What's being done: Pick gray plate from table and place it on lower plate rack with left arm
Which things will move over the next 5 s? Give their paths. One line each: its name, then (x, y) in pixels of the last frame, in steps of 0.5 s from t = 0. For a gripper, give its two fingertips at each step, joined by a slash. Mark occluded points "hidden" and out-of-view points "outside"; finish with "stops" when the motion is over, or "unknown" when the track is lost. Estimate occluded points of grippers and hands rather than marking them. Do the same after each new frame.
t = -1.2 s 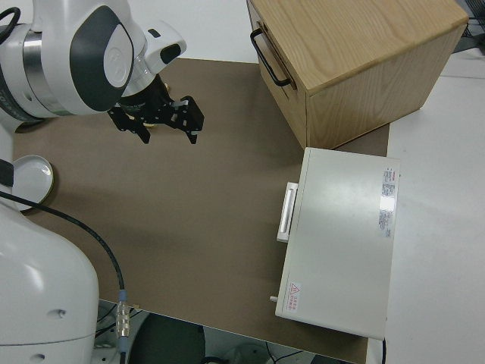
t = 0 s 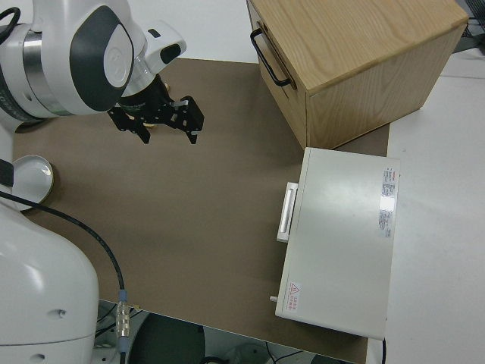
gray plate: (27, 184) (27, 184) (27, 184) (27, 184) (26, 177) (24, 168) (23, 161) hidden hidden hidden hidden
left gripper: outside outside outside (15, 181)/(19, 167) (12, 173)/(15, 162) (8, 163)/(11, 156) (5, 154)/(7, 150) outside outside outside outside

